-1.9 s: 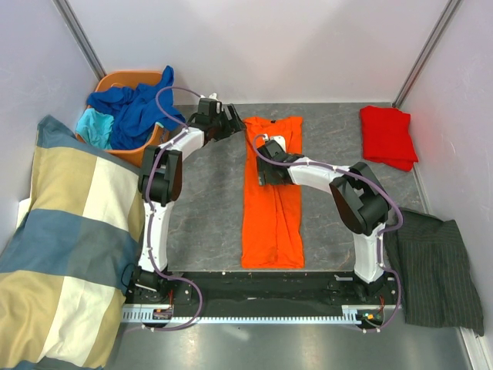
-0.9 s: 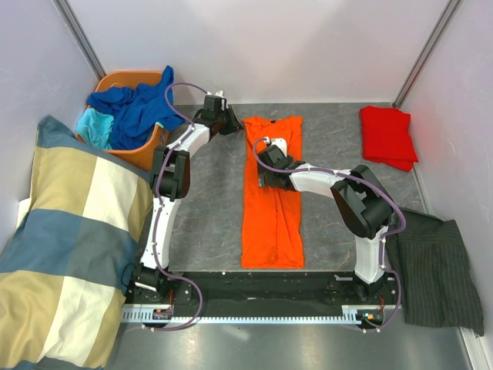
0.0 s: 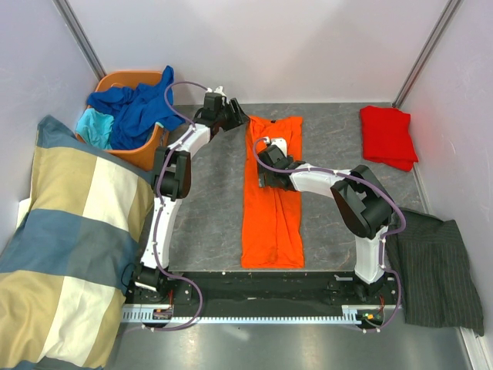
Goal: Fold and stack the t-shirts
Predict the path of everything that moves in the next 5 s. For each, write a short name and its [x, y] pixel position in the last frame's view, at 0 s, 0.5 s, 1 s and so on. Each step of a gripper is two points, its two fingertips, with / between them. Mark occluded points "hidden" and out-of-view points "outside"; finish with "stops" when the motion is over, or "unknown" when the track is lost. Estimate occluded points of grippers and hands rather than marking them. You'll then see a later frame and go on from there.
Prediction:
robot's left gripper: [239, 124]/[249, 120] [238, 119]/[247, 113] [238, 120]/[246, 114] [245, 124]/[247, 122] [252, 120]/[252, 120] [250, 118]/[250, 118] [240, 115]/[250, 105] [216, 122]/[227, 110] [238, 172]/[252, 163] [228, 239]/[246, 238] [230, 264]/[247, 263]
robot's right gripper: [265, 182]/[284, 180] [265, 183]/[285, 181] [265, 183]/[285, 181] [265, 183]/[285, 181] [265, 183]/[285, 181] [264, 183]/[285, 181] [264, 183]/[285, 181] [271, 189]/[294, 186] [289, 203]/[315, 203] [294, 233]/[318, 238] [285, 265]/[309, 270]

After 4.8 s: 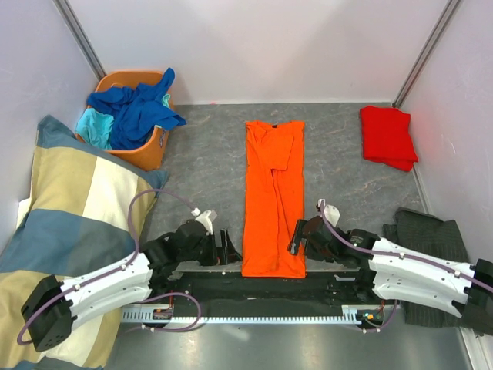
orange t-shirt: [274, 200] [274, 200] [274, 200] [274, 200] [274, 200] [274, 193] [274, 179] [275, 173] stops
robot's left gripper: [223, 259]/[241, 257] [234, 266]/[247, 265] [240, 265]/[251, 264] [244, 265]/[246, 265] [244, 266]/[244, 266] [252, 251]/[252, 251] [250, 210]/[250, 210] [254, 189]/[254, 189] [256, 174]/[256, 174] [223, 159]/[240, 151] [234, 213]/[252, 209]
robot's right gripper: [288, 249]/[312, 254] [291, 268]/[314, 275] [297, 266]/[316, 274] [299, 268]/[312, 274] [301, 271]/[301, 271] [294, 257]/[294, 257] [301, 212]/[301, 212] [301, 191]/[301, 191] [296, 176]/[298, 177] [303, 159]/[327, 167] [301, 208]/[324, 213]

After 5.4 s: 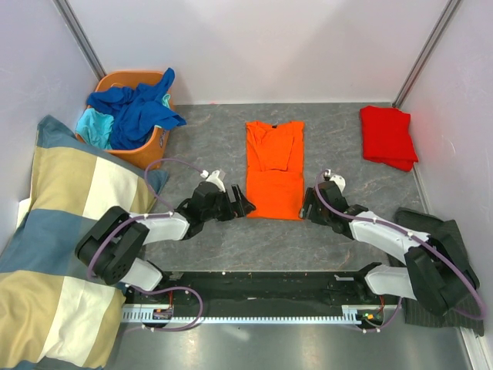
robot's left gripper: [237, 211]/[254, 207] [243, 214]/[244, 214] [245, 214]/[249, 213] [245, 214]/[249, 213] [234, 211]/[239, 210] [235, 216]/[244, 213] [241, 212]/[250, 210] [248, 212]/[253, 210] [252, 212]/[252, 212] stops
robot's right gripper: [300, 212]/[319, 217] [297, 209]/[316, 214] [297, 209]/[316, 214] [297, 210]/[315, 215] [296, 210]/[315, 215] [296, 210]/[315, 215] [296, 210]/[315, 215] [296, 210]/[315, 215] [298, 211]/[313, 215] [296, 212]/[306, 215] [294, 212]/[302, 214]

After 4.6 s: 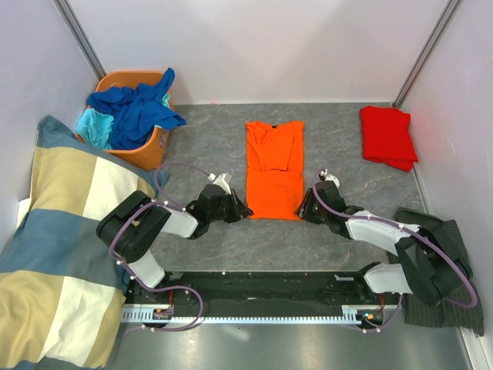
orange t-shirt: [275, 170] [275, 170] [275, 170] [275, 172] [270, 186] [267, 192] [265, 185] [264, 177] stops
robot's left gripper: [252, 212]/[252, 212] [252, 212]/[252, 212] [252, 212]/[252, 212] [252, 212]/[252, 212] [244, 227]/[244, 227] [242, 249]/[242, 249] [245, 216]/[245, 216] [245, 171]/[245, 171] [245, 162]/[245, 162] [211, 141]/[227, 131] [218, 170]/[235, 162]
robot's right gripper: [295, 212]/[303, 214] [295, 212]/[302, 215] [296, 214]/[304, 216] [301, 217]/[301, 217] [300, 229]/[300, 229] [303, 247]/[303, 247] [295, 210]/[295, 210] [287, 165]/[287, 165] [285, 158]/[285, 158] [293, 139]/[313, 146] [298, 155]/[318, 162]

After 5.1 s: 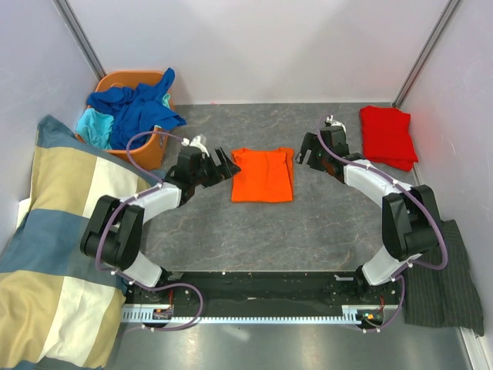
orange t-shirt: [263, 176] [263, 176] [263, 176] [263, 176] [259, 181] [251, 186] stops
robot's left gripper: [221, 176]/[239, 169] [241, 198]/[259, 194] [246, 214]/[264, 209] [257, 205]/[274, 200] [234, 192]/[250, 183] [223, 183]/[239, 174] [222, 187]/[239, 179] [224, 185]/[242, 177] [227, 182]/[246, 175] [230, 178]/[248, 172] [231, 177]/[250, 172]
robot's right gripper: [297, 158]/[318, 164] [293, 156]/[314, 162] [269, 132]/[288, 136] [267, 146]/[284, 149] [269, 175]/[287, 178] [272, 208]/[293, 210] [272, 189]/[293, 192] [274, 187]/[296, 190] [264, 196]/[282, 196] [265, 212]/[284, 212] [274, 186]/[294, 189]

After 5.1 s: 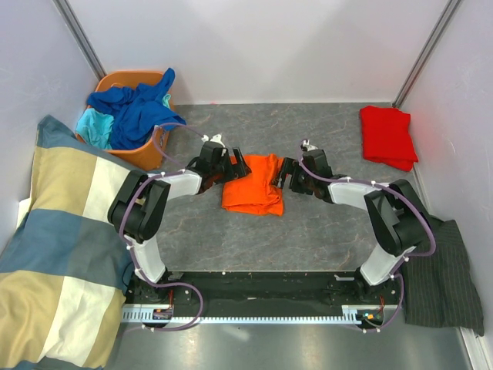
robot's left gripper: [231, 177]/[250, 172] [232, 177]/[248, 174] [235, 177]/[250, 174] [235, 177]/[252, 174] [235, 177]/[252, 174] [235, 177]/[252, 174] [235, 177]/[252, 174] [235, 177]/[252, 174] [235, 178]/[252, 174] [235, 178]/[252, 174] [224, 184]/[245, 180]
robot's right gripper: [273, 183]/[293, 188] [274, 180]/[294, 184] [256, 172]/[273, 174] [243, 176]/[259, 178] [253, 189]/[272, 191] [267, 177]/[289, 178] [283, 187]/[303, 192] [276, 183]/[294, 188] [272, 183]/[288, 188] [270, 189]/[272, 190] [272, 185]/[272, 185]

